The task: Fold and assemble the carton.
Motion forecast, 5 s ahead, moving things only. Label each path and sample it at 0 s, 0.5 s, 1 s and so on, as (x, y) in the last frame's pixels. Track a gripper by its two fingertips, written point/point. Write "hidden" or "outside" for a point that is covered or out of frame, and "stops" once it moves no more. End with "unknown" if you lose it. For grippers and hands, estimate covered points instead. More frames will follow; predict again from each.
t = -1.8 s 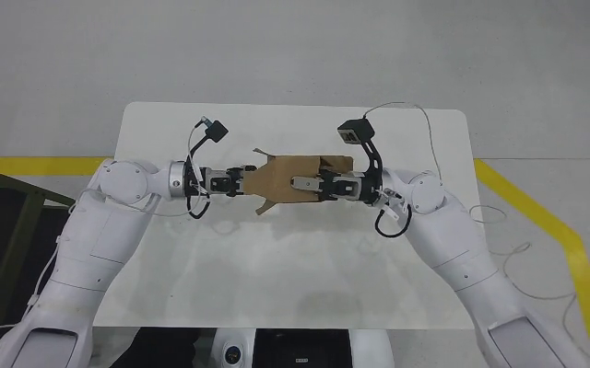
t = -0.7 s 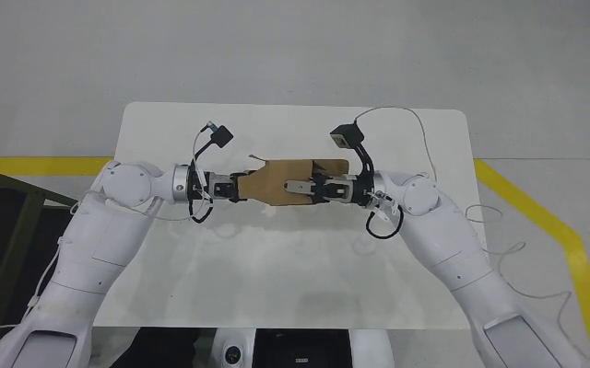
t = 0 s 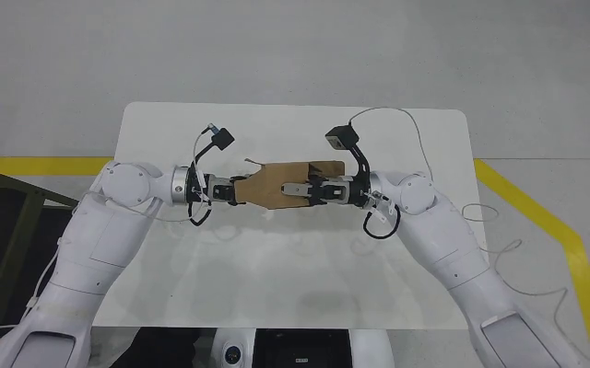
brown cardboard carton: (288, 185) (303, 196) (300, 206) (299, 203) (299, 199) (313, 192) (311, 193) (308, 193) (303, 195) (298, 197) (298, 198)
robot's left gripper: (260, 187)/(266, 198) (248, 169)/(252, 175) (255, 178)/(260, 186) (260, 187)/(265, 197) (261, 186)/(266, 196) (253, 177)/(257, 185) (256, 179)/(263, 192) (253, 180)/(265, 193) (257, 184)/(267, 198) (261, 187)/(270, 200) (265, 189)/(274, 203)
robot's right gripper: (282, 188)/(281, 188) (297, 199)/(296, 199) (293, 210)/(293, 209) (287, 206)/(287, 206) (283, 207)/(282, 207) (304, 194)/(304, 194) (302, 195)/(302, 195) (297, 196)/(297, 196) (286, 200)/(285, 200) stops

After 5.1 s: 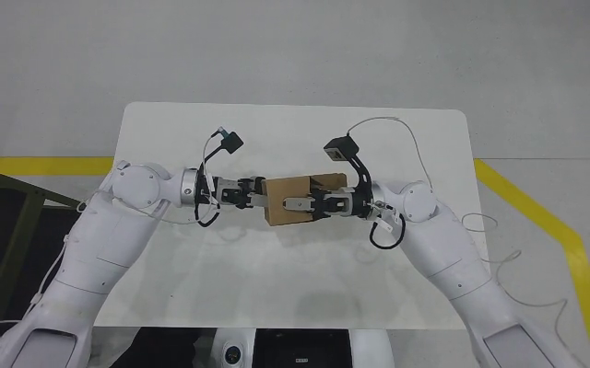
brown cardboard carton: (298, 199) (305, 201) (302, 204) (300, 201) (300, 201) (313, 205) (303, 210) stops
robot's left gripper: (266, 189)/(274, 203) (255, 179)/(265, 195) (243, 164)/(252, 200) (249, 167)/(261, 222) (253, 178)/(258, 237) (271, 178)/(272, 236) (268, 174)/(272, 231) (270, 180)/(274, 236) (269, 184)/(278, 240) stops
robot's right gripper: (283, 203)/(283, 203) (291, 202)/(291, 202) (285, 204)/(285, 204) (282, 197)/(283, 200) (289, 195)/(290, 198) (300, 201)/(300, 203) (289, 205)/(290, 208) (298, 206)/(299, 208) (324, 206)/(325, 206) (328, 208)/(328, 208) (328, 227)/(328, 227)

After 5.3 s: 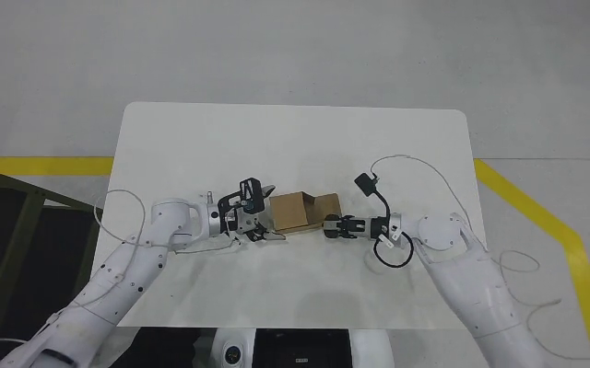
robot's right gripper: (321, 225)/(321, 225) (303, 224)/(303, 224) (292, 222)/(292, 222) (312, 220)/(312, 220) (311, 212)/(311, 212) (294, 218)/(294, 218) (307, 216)/(307, 216) (332, 217)/(338, 220) (328, 219)/(336, 222) (335, 214)/(342, 217) (323, 220)/(331, 224)

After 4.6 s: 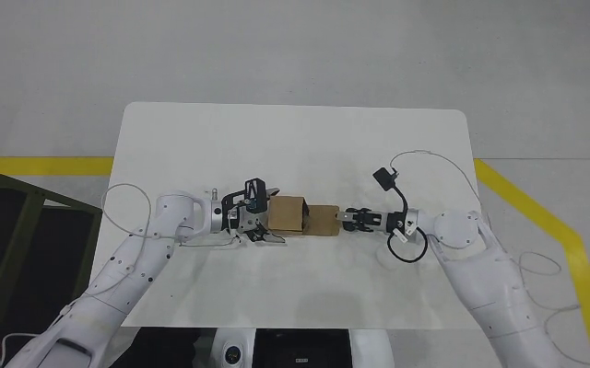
brown cardboard carton: (300, 217) (295, 217) (291, 217) (288, 218) stops
robot's right gripper: (335, 215)/(342, 218) (320, 220)/(327, 223) (308, 220)/(313, 222) (303, 217)/(307, 219) (303, 217)/(306, 218) (303, 218)/(309, 219) (300, 219)/(306, 220) (295, 220)/(300, 220) (295, 217)/(300, 218) (308, 218)/(311, 219) (306, 228)/(306, 228)

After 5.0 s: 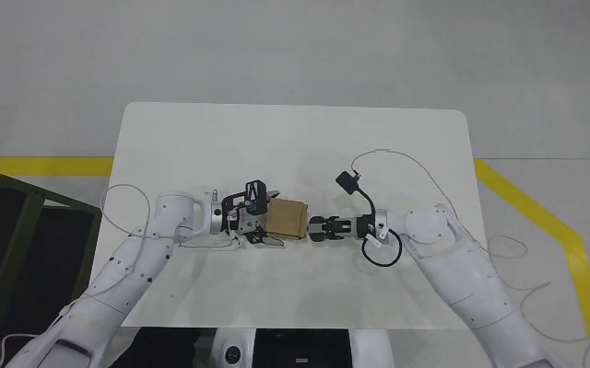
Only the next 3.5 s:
robot's left gripper: (277, 193)/(281, 247) (278, 192)/(282, 247) (269, 190)/(276, 243) (250, 177)/(261, 232) (209, 129)/(231, 178) (188, 102)/(214, 150) stops
robot's right gripper: (306, 228)/(306, 228) (297, 227)/(297, 227) (308, 220)/(308, 220) (331, 202)/(333, 196) (361, 163)/(373, 142) (378, 130)/(411, 104) stops

